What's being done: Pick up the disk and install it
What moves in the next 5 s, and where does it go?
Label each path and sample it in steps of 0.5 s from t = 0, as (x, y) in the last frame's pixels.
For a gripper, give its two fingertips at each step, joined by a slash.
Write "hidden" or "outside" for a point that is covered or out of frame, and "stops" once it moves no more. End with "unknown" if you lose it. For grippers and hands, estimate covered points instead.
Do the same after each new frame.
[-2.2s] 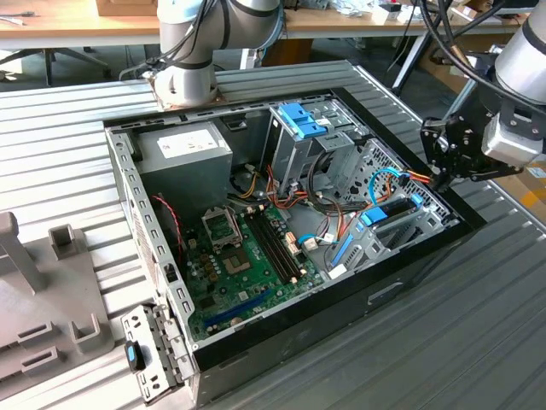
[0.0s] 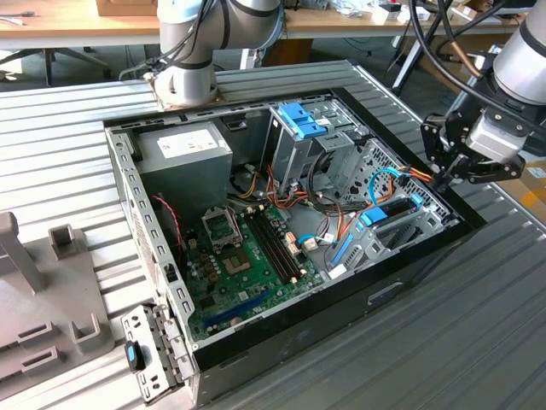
multicolored power cable with black connector: (424, 178) (423, 178) (422, 178) (420, 179) (418, 181) (415, 182) (415, 182) (414, 183) stops
gripper: (438, 180)/(442, 182) (436, 180)/(440, 182) (435, 180)/(439, 182) (433, 181)/(437, 184) (429, 182)/(433, 185) (427, 184)/(431, 186) (426, 185)/(430, 188) stops

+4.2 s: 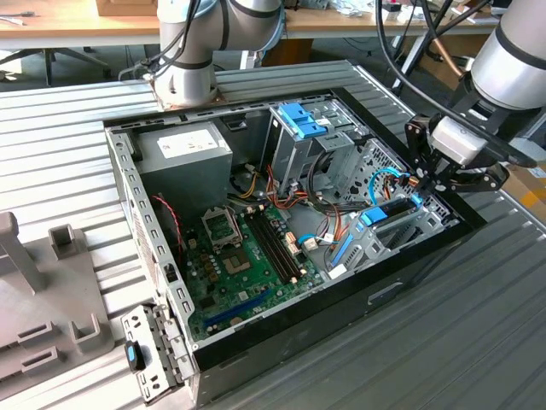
multicolored power cable with black connector: (413, 183) (411, 183) (408, 183) (406, 183) (404, 184) (403, 184) (402, 184) (400, 185) stops
gripper: (422, 186)/(426, 189) (421, 186)/(425, 189) (422, 187)/(426, 190) (419, 187)/(423, 190) (417, 186)/(420, 189) (415, 185)/(418, 188) (415, 186)/(418, 190) (414, 188)/(417, 192) (414, 188)/(417, 192) (411, 190)/(415, 193) (410, 191)/(413, 194)

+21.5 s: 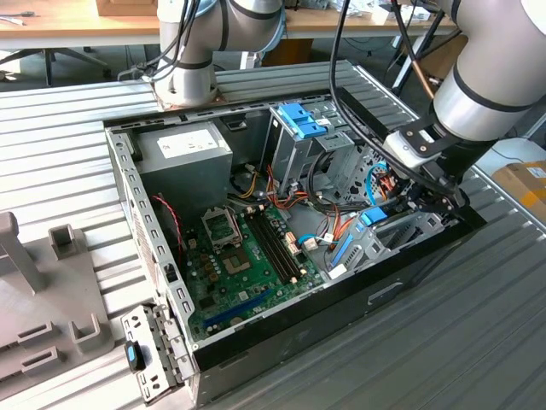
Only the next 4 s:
gripper: (399, 199)/(403, 203) (397, 195)/(406, 206) (398, 193)/(407, 204) (403, 187)/(412, 198) (407, 181)/(416, 192) (411, 174)/(421, 186) (410, 177)/(420, 188) (410, 177)/(420, 188) (406, 180)/(415, 192)

